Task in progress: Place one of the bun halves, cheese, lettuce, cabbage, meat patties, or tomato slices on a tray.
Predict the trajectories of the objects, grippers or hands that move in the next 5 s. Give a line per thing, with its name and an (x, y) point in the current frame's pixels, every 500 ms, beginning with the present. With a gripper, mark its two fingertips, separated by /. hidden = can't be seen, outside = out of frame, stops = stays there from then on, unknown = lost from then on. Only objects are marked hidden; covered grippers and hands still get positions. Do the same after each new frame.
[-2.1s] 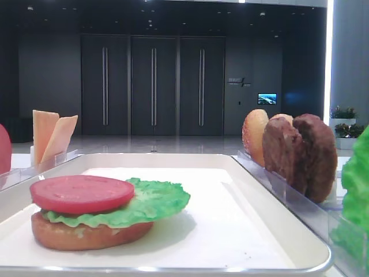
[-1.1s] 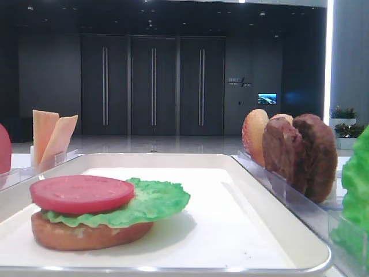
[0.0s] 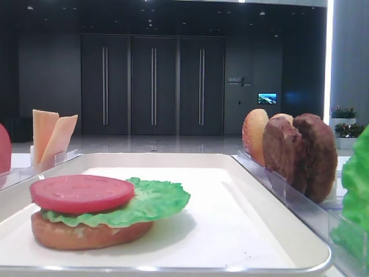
robot's right gripper: outside outside (295, 55)/(318, 60) (274, 73)/(306, 78) (261, 98)/(293, 104) (258, 109)/(290, 115) (263, 131)/(295, 135) (264, 135)/(294, 138) (265, 134)/(289, 136) (263, 133)/(287, 135) (270, 134)/(284, 135)

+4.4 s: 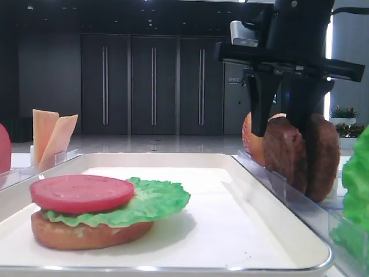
brown meat patty: (285, 158) (287, 153) (290, 148) (278, 102) (305, 33) (206, 0) hidden hidden (110, 60) (91, 105) (90, 127)
robot's right gripper: (263, 133)/(287, 135) (269, 134)/(284, 135) (275, 135)/(286, 136) (265, 78)/(276, 79) outside/(314, 1) outside outside outside (147, 54)/(154, 72) (128, 82)/(134, 97) (112, 112)/(119, 126)

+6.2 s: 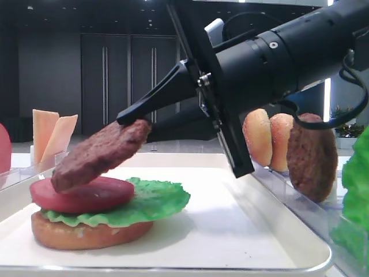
brown meat patty: (101, 156) (108, 162) (113, 171) (118, 181) stops
robot's right gripper: (126, 125)/(133, 138) (127, 127)/(136, 143) (123, 121)/(147, 159) (141, 115)/(166, 146) (179, 92)/(205, 111) (367, 55)/outside outside stops

